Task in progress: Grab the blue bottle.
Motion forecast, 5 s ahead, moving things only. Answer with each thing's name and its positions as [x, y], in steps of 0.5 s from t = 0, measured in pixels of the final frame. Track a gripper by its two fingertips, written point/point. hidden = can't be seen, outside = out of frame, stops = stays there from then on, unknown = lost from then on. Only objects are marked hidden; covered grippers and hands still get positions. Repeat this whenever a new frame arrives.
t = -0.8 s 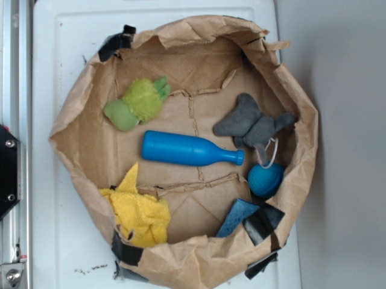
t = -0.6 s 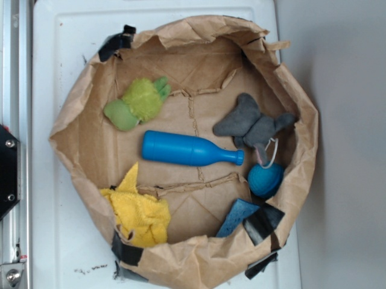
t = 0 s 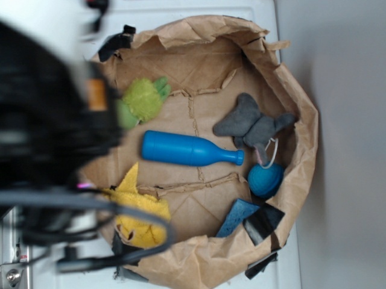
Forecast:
blue plastic bottle: [188, 150] [188, 150] [188, 150] [188, 150] [188, 150] [183, 159] [181, 160] [180, 159] [179, 163] [177, 162] [173, 151]
robot's right gripper: [86, 132]/[82, 229] [173, 117]/[168, 203] [177, 122]/[171, 202] [180, 124]/[172, 187] [202, 118]/[197, 173] [196, 147]/[189, 201] [193, 150]/[185, 206] [199, 155]/[192, 210] [201, 166]/[194, 217] [201, 168]/[196, 209] [198, 163]/[193, 203]

